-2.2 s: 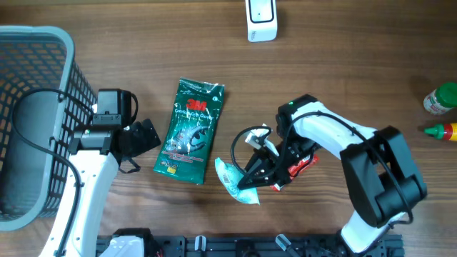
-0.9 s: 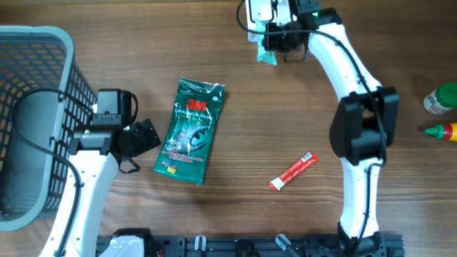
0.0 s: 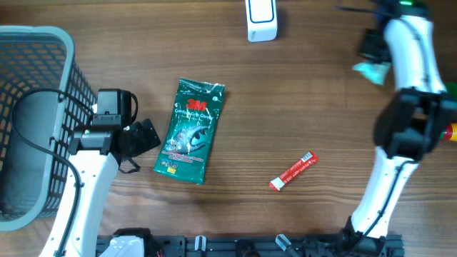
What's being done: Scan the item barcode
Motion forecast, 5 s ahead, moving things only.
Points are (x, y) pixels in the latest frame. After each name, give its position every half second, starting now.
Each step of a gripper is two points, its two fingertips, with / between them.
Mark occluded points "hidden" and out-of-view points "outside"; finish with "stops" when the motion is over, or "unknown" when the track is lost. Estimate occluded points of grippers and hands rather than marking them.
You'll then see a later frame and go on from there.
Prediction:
small teal packet: (373, 71) (433, 104) stops
red stick sachet: (293, 171) (293, 171) (293, 171) (293, 171) (293, 171) (293, 171) (293, 171) (293, 171) (292, 170) (282, 166) (276, 165)
small green-lidded jar: (441, 99) hidden (455, 111) stops
robot's right gripper: (380, 62)/(381, 62) (434, 104)/(449, 115) (417, 58)/(444, 86) (371, 62)/(409, 87) (263, 143)/(297, 158) (273, 172)/(301, 184) (278, 177)/(299, 190) (281, 181)/(288, 187) (281, 180)/(284, 182) (281, 171)/(281, 171) (276, 163)/(288, 163)

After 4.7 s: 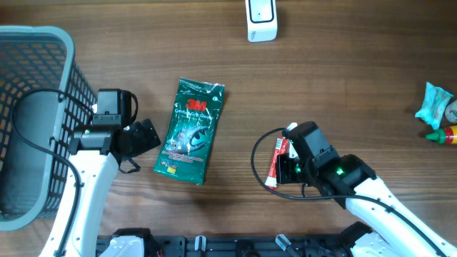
red stick sachet: (277, 163) (276, 165) (268, 158) (268, 158) (267, 161) (265, 165) (263, 169) (261, 155) (270, 78) (283, 42) (278, 26)
robot's right gripper: (277, 167)/(277, 167) (276, 163)/(286, 164) (268, 161)/(276, 162) (261, 156)/(280, 158) (264, 152)/(264, 152) (269, 154)/(270, 154) (262, 168)/(262, 168) (261, 150)/(262, 149) (272, 74)/(273, 74) (287, 35)/(287, 35) (277, 9)/(277, 9)

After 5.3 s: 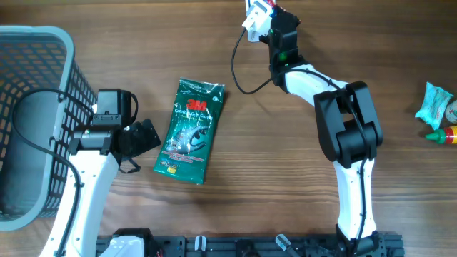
red stick sachet: (275, 16) (364, 34) (430, 88) stops
robot's left gripper: (115, 153)/(150, 137) (115, 153)/(150, 137) (115, 153)/(150, 137) (115, 153)/(150, 137) (115, 153)/(150, 138) (113, 155)/(149, 140) (120, 135)/(154, 121) (149, 146)/(179, 133) (153, 139)/(181, 127) (156, 147)/(183, 134) (171, 144)/(178, 139)
robot's right gripper: (276, 7)/(276, 7) (340, 15)/(340, 15) (439, 79)/(439, 79) (428, 54)/outside (279, 54)/(308, 68) (220, 119)/(251, 126) (227, 129)/(259, 136) (228, 131)/(260, 138) (229, 131)/(260, 139) (232, 138)/(263, 146) (232, 139)/(263, 146)

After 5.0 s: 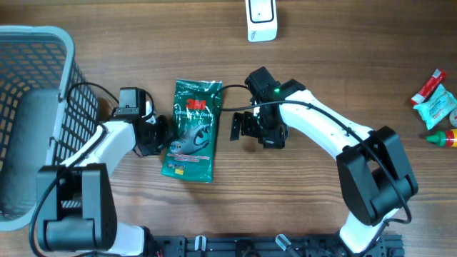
green 3M gloves pack: (193, 131) (204, 137) (208, 139) (213, 140) (214, 140) (214, 140) (230, 139) (257, 146) (252, 152) (245, 157) (268, 142)
robot's left gripper: (169, 144)/(178, 138) (188, 155)/(188, 155) (192, 153)/(192, 153) (199, 150)/(199, 150) (200, 149)/(201, 149) (203, 147)/(203, 147) (195, 158)/(208, 138) (191, 159)/(207, 138) stops
robot's right gripper: (232, 139)/(263, 146) (226, 134)/(253, 141) (232, 134)/(251, 141) (225, 145)/(240, 157) (225, 143)/(235, 156) (223, 150)/(227, 154) (237, 147)/(237, 147) (266, 154)/(266, 154) (260, 148)/(260, 148) (254, 152)/(254, 153) (293, 134)/(293, 134)

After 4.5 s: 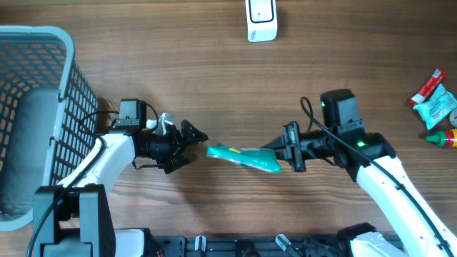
green 3M gloves pack: (244, 158) (270, 140) (279, 138) (279, 145) (283, 151) (284, 150) (288, 142) (314, 116) (349, 57) (296, 5) (293, 1)
robot's right gripper: (257, 154)/(257, 155) (293, 133)/(293, 133) (291, 132)/(291, 132) (291, 139)/(291, 140) (294, 148)/(294, 148) (294, 147)/(294, 147) (297, 145)/(297, 145) (341, 127)/(341, 127) (354, 63)/(354, 63) outside outside

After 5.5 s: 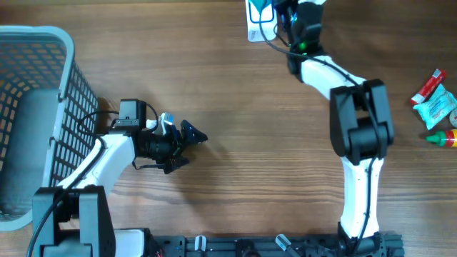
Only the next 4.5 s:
green 3M gloves pack: (286, 0) (394, 32) (443, 70) stops
robot's right gripper: outside (411, 31)/(411, 31) outside outside (442, 68)/outside (399, 97)/(441, 83) (345, 131)/(394, 91) (327, 148)/(373, 119) (335, 128)/(369, 122) (328, 131)/(361, 131)

